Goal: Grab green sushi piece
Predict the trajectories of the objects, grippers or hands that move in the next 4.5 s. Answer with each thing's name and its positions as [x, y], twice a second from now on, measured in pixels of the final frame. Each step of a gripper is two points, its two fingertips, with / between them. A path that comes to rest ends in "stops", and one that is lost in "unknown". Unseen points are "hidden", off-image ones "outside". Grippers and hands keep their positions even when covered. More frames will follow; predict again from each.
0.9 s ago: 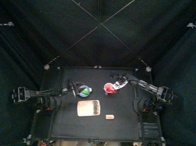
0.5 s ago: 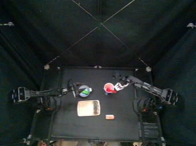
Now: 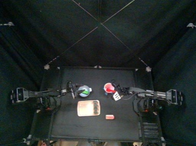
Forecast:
left gripper: [85, 90]/[85, 85] [85, 101]/[86, 96] [88, 104]/[89, 99] [91, 105]/[92, 101] [94, 105]/[94, 101] [96, 105]/[96, 101] [96, 105]/[96, 100] [96, 104]/[96, 100] stops
right gripper: [112, 98]/[111, 96] [112, 100]/[111, 98] [112, 103]/[111, 101] [112, 105]/[111, 102] stops

